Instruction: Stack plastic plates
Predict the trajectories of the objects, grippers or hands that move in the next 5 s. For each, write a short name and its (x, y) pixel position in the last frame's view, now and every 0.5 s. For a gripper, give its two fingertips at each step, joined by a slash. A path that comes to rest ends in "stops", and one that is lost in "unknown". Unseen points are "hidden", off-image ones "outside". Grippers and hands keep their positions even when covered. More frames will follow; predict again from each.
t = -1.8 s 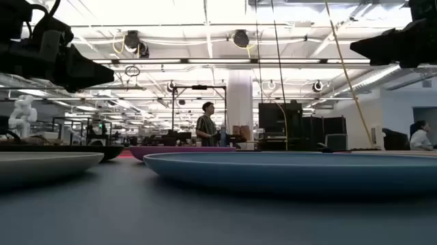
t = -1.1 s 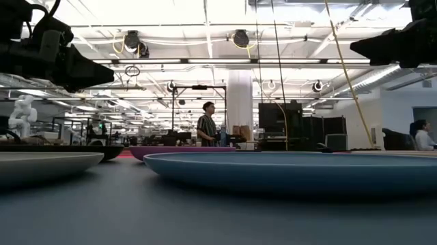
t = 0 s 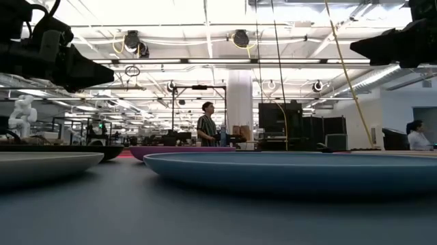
robot's left gripper: (114, 78)/(112, 72) (114, 78)/(112, 72) (114, 78)/(112, 72) (114, 76)/(112, 75) (115, 64)/(113, 62) (111, 37)/(109, 25) (108, 17)/(104, 1) (106, 22)/(104, 6) (105, 14)/outside (105, 11)/outside (105, 10)/outside
robot's right gripper: (359, 55)/(353, 55) (359, 55)/(353, 56) (359, 54)/(353, 55) (359, 49)/(352, 51) (359, 23)/(352, 33) outside/(318, 9) outside/(252, 11) (164, 7)/(170, 19) (116, 52)/(124, 60) (105, 69)/(115, 78) (74, 63)/(87, 71)

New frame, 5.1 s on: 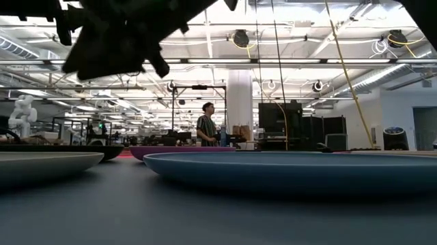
robot's left gripper: (105, 11)/outside (106, 16)/(104, 1) (106, 17)/(104, 3) (106, 18)/(104, 4) (106, 19)/(104, 5) (106, 19)/(104, 5) (106, 20)/(104, 5) (106, 21)/(104, 7) (106, 17)/(104, 2) (105, 11)/outside (105, 11)/outside
robot's right gripper: (70, 78)/(82, 84) (85, 117)/(100, 118) (80, 119)/(106, 124) (81, 119)/(106, 124) (83, 120)/(108, 124) (81, 143)/(106, 144) (79, 156)/(105, 155) (97, 82)/(121, 94) (340, 89)/(300, 101) outside/(391, 139) (394, 181)/(355, 163)

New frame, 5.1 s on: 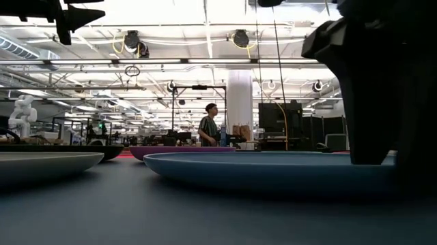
blue plastic plate: (307, 174) (260, 139) (213, 104) (166, 69) (68, 73) (55, 90) (38, 150) stops
robot's left gripper: (105, 11)/outside (105, 11)/outside (105, 12)/outside (105, 13)/outside (105, 14)/outside (105, 14)/outside (105, 14)/outside (105, 14)/(104, 0) (106, 9)/outside (123, 24)/(120, 7) (149, 24)/(146, 4)
robot's right gripper: (380, 178)/(352, 164) (396, 180)/(393, 179) (341, 74)/(340, 75) outside outside outside outside (141, 65)/(143, 64) (210, 39)/(210, 39) (256, 28)/(256, 28) (315, 4)/(315, 4)

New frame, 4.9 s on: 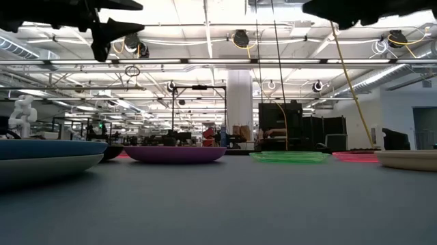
purple plastic plate: (175, 154) (175, 154) (175, 154) (175, 154) (175, 154) (179, 137) (185, 108) (180, 78) (86, 83) (25, 116) (19, 127)
robot's left gripper: (144, 23)/(142, 4) (167, 26)/(165, 5) (183, 88)/(187, 82) (200, 127)/(204, 130) (192, 150)/(197, 156) (193, 151)/(196, 155) (199, 137)/(199, 138) (189, 61)/(189, 61) (48, 52)/(46, 52) outside outside
robot's right gripper: (304, 7)/(304, 7) outside outside stops

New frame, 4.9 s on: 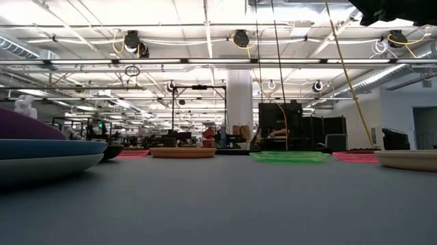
purple plastic plate: (18, 127) (20, 126) (21, 125) (20, 130) (21, 131) (22, 133) (23, 135) stops
robot's left gripper: outside outside outside outside outside outside outside (11, 41)/outside (112, 45)/(104, 49) (120, 83)/(115, 88) (114, 113)/(122, 115)

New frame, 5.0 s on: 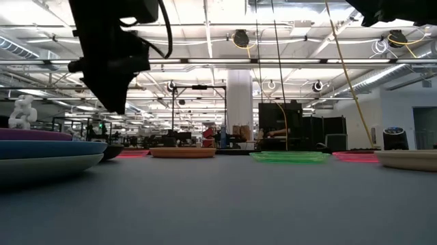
black plastic plate: (68, 153) (68, 153) (68, 153) (74, 153) (85, 119) (85, 64) (29, 56) (20, 48) (22, 109) (24, 128) (24, 129)
robot's left gripper: (114, 113)/(122, 115) (113, 136)/(120, 140) (112, 149)/(118, 155) (115, 150)/(117, 153) (103, 131)/(103, 131) (76, 46)/(75, 46) outside outside outside outside outside

